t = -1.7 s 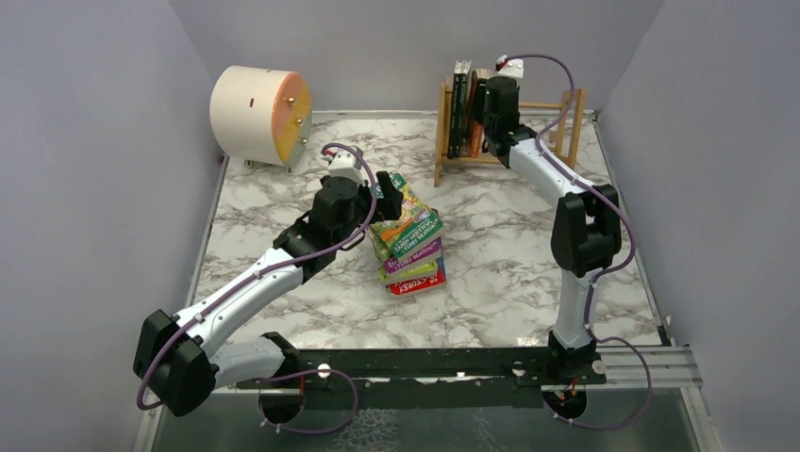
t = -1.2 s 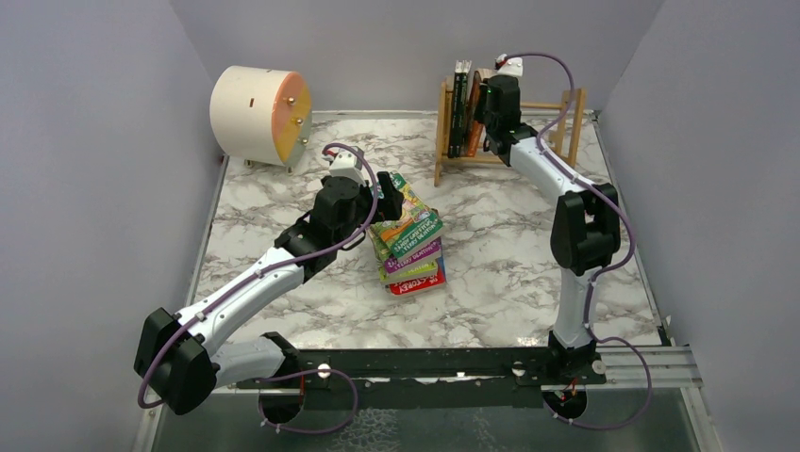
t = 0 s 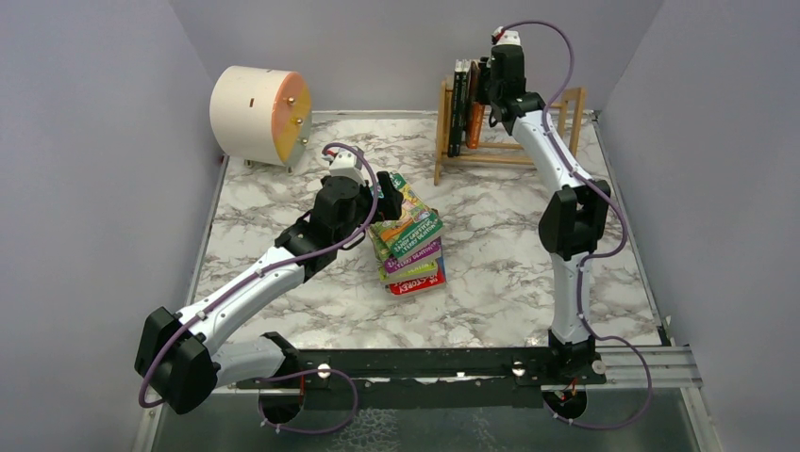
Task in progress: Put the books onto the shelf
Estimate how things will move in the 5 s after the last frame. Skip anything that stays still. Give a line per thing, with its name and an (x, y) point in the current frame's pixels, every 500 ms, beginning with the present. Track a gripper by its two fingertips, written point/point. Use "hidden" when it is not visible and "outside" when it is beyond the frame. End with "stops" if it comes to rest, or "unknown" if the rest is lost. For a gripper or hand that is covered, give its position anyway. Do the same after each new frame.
robot's left gripper: (365, 196)/(400, 194) (366, 196)/(400, 194) (365, 196)/(400, 194) (366, 196)/(400, 194) (366, 196)/(400, 194) (365, 197)/(399, 195) (363, 197)/(398, 195) (353, 211)/(386, 206) stops
robot's right gripper: (477, 88)/(482, 89) (473, 95)/(478, 95) (471, 95)/(475, 96) (465, 95)/(476, 96) (467, 90)/(480, 92) (477, 72)/(494, 75) (472, 114)/(490, 115) (431, 173)/(447, 169) (437, 182)/(454, 179) (452, 175)/(474, 172) (453, 175)/(476, 172)

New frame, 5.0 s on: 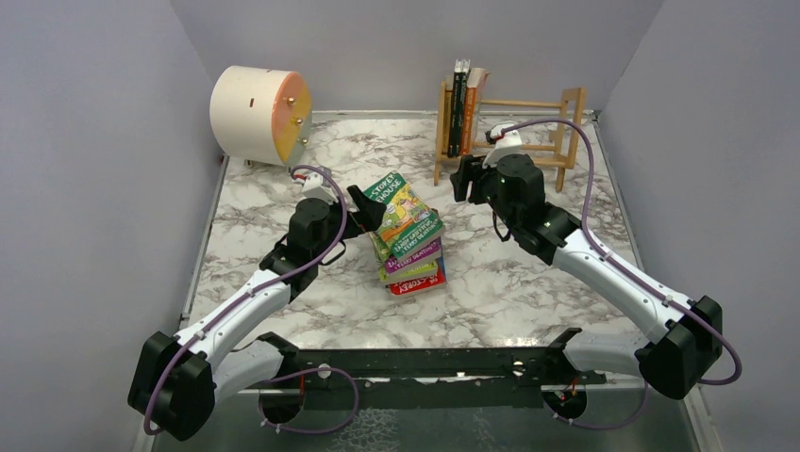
robot's left gripper: (354, 211)/(383, 204) (354, 211)/(383, 204) (354, 211)/(383, 204) (354, 211)/(383, 204) (354, 210)/(382, 203) (354, 210)/(383, 203) (355, 210)/(383, 203) (356, 212)/(385, 205) (374, 211)/(400, 206) (364, 215)/(392, 211) (358, 222)/(386, 216)
robot's right gripper: (453, 175)/(476, 172) (453, 175)/(476, 172) (453, 175)/(476, 172) (453, 175)/(476, 172) (454, 176)/(476, 173) (454, 176)/(476, 173) (453, 176)/(476, 173) (447, 181)/(469, 177) (444, 184)/(466, 179) (440, 189)/(460, 184) (438, 194)/(458, 189)

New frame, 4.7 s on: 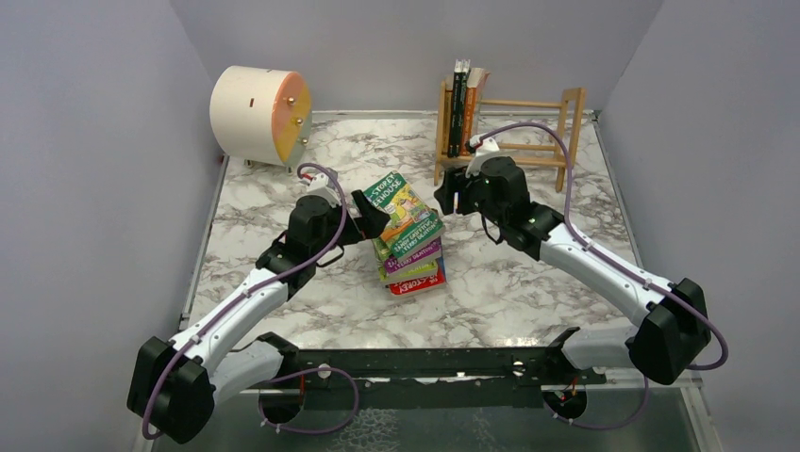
green Treehouse book: (404, 215) (403, 215) (402, 215) (401, 215) (400, 214) (398, 213) (396, 212) (394, 210) (392, 207) stops
purple Treehouse book: (404, 232) (403, 232) (402, 232) (402, 231) (401, 231) (400, 229) (398, 228) (398, 225) (398, 221) stops
lime green book: (404, 245) (404, 245) (404, 245) (404, 245) (403, 244) (402, 243) (401, 242) (400, 239) (401, 233) stops
red and blue book: (411, 257) (411, 257) (411, 257) (410, 257) (410, 257) (408, 255) (407, 253) (407, 249) (407, 241) (408, 234) (409, 232)
robot's left gripper: (359, 221)/(388, 216) (363, 226)/(391, 221) (350, 228)/(379, 222) (343, 205)/(372, 196) (338, 196)/(365, 185) (349, 192)/(374, 182) (350, 190)/(374, 179) (346, 202)/(369, 192) (349, 213)/(373, 203) (353, 224)/(376, 214) (344, 228)/(369, 218)
robot's right gripper: (437, 192)/(457, 187) (438, 196)/(458, 191) (450, 201)/(471, 199) (451, 264)/(470, 261) (444, 297)/(463, 293) (441, 288)/(459, 285) (438, 284)/(457, 280) (438, 276)/(456, 273) (446, 261)/(465, 259) (449, 241)/(468, 240) (456, 223)/(475, 223)

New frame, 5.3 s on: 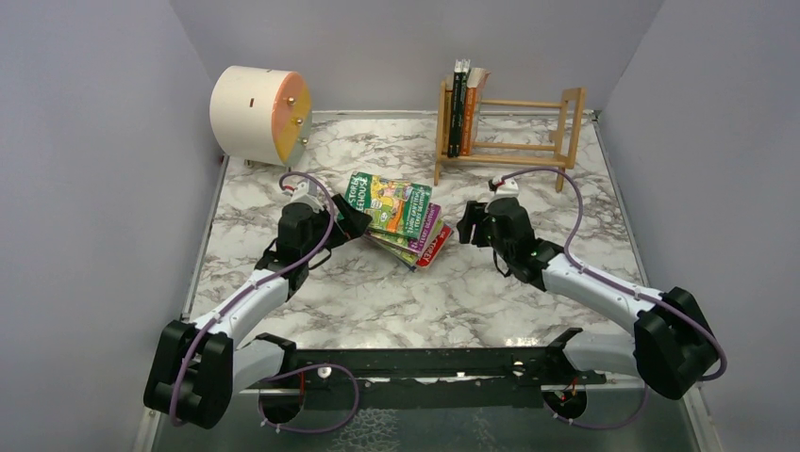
green Treehouse book: (388, 206) (389, 204) (391, 202) (395, 197) (396, 192) (395, 191) (408, 170) (425, 143) (442, 116) (494, 99) (505, 97)
robot's left gripper: (345, 226)/(369, 216) (344, 221)/(362, 214) (349, 202)/(350, 201) (351, 195)/(353, 194) (351, 185)/(354, 184) (353, 185)/(355, 184) (353, 187)/(355, 186) (340, 173)/(355, 167) (323, 165)/(344, 157) (332, 186)/(351, 179) (335, 187)/(353, 180)
robot's right gripper: (460, 224)/(480, 223) (461, 226)/(480, 226) (460, 229)/(479, 227) (439, 219)/(456, 211) (397, 231)/(412, 216) (375, 228)/(390, 212) (382, 213)/(391, 205) (391, 204)/(394, 201) (450, 153)/(454, 151) (504, 115)/(509, 115) (498, 116)/(503, 117)

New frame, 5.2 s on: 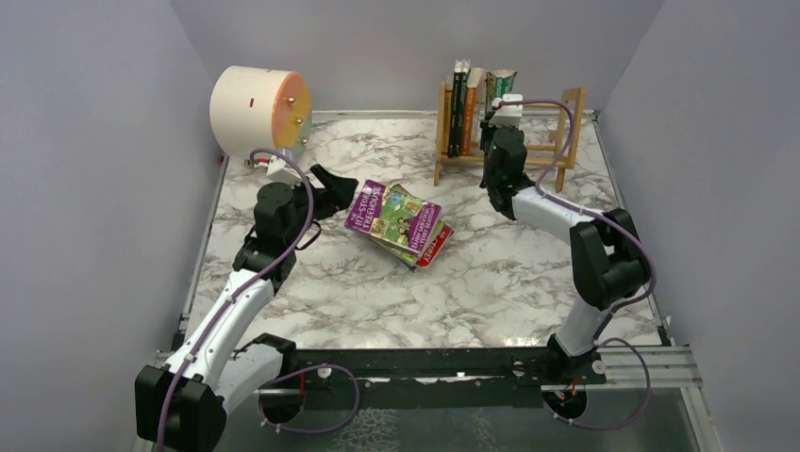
green Treehouse book: (499, 101) (498, 101) (492, 105) (487, 109) stops
robot's left gripper: (335, 187)/(354, 180) (338, 188)/(356, 181) (339, 188)/(357, 181) (339, 188)/(357, 181) (339, 190)/(357, 183) (338, 190)/(356, 183) (338, 192)/(356, 184) (334, 207)/(355, 197) (338, 230)/(358, 218) (346, 227)/(364, 216) (352, 223)/(367, 213)
robot's right gripper: (495, 119)/(499, 119) (492, 113)/(496, 113) (483, 116)/(487, 116) (476, 114)/(482, 115) (480, 119)/(487, 120) (474, 112)/(485, 113) (487, 102)/(502, 105) (435, 139)/(450, 135) (412, 186)/(426, 178) (401, 212)/(414, 203) (399, 218)/(411, 210)

